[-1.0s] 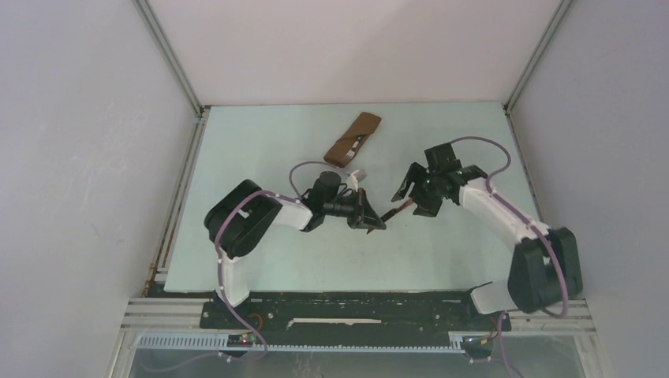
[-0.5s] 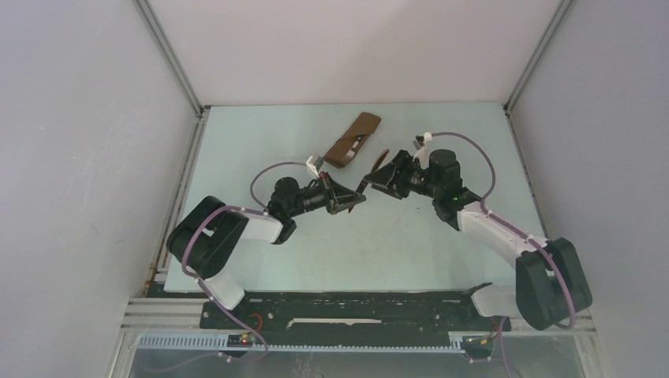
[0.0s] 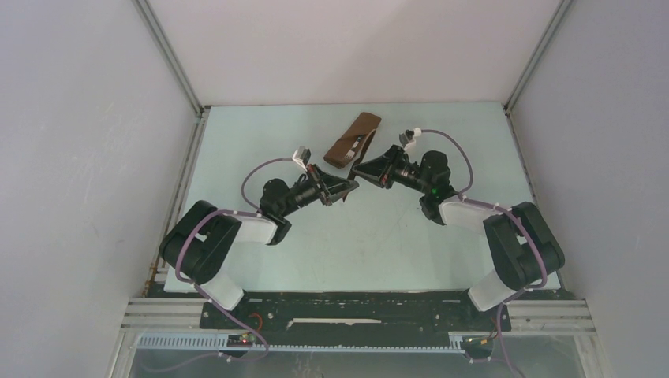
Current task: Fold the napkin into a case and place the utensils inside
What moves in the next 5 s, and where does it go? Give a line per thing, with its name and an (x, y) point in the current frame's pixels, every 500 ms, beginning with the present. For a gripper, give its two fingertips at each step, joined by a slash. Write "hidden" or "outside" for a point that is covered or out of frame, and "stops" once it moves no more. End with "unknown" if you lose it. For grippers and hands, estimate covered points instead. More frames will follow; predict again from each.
brown wooden knife: (358, 164) (356, 165) (355, 165) (355, 165) (353, 163) (348, 161) (343, 158) (344, 155) (343, 157) (343, 154) (344, 150)
robot's left gripper: (358, 182)/(358, 182) (355, 184)/(353, 178) (353, 185)/(353, 185) (353, 186)/(353, 186) (352, 185)/(352, 185) (322, 174)/(324, 170) (328, 153)/(329, 150) (334, 153)/(334, 153) (334, 159)/(334, 159) stops
robot's right gripper: (353, 169)/(353, 170) (348, 169)/(348, 169) (349, 169)/(349, 169) (345, 180)/(345, 181) (345, 180)/(345, 180) (338, 171)/(338, 171) (336, 168)/(336, 168) (338, 163)/(338, 163) (337, 165)/(337, 165) (336, 160)/(336, 160) (340, 152)/(340, 152)

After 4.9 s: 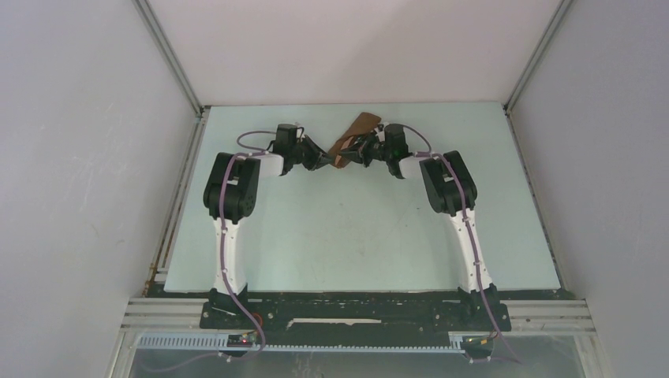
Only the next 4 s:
robot's left gripper: (335, 159)/(335, 159) (335, 159)/(335, 159) (334, 160)/(335, 158) (332, 157)/(333, 157) (332, 158)/(333, 156) (334, 159)/(336, 158) (333, 161)/(335, 159) (324, 149)/(327, 147) (265, 130)/(275, 137)
robot's right gripper: (340, 152)/(340, 152) (342, 147)/(342, 147) (342, 145)/(342, 145) (342, 143)/(344, 147) (342, 146)/(346, 151) (345, 150)/(345, 150) (343, 143)/(346, 147) (361, 140)/(370, 145) (455, 171)/(485, 162)

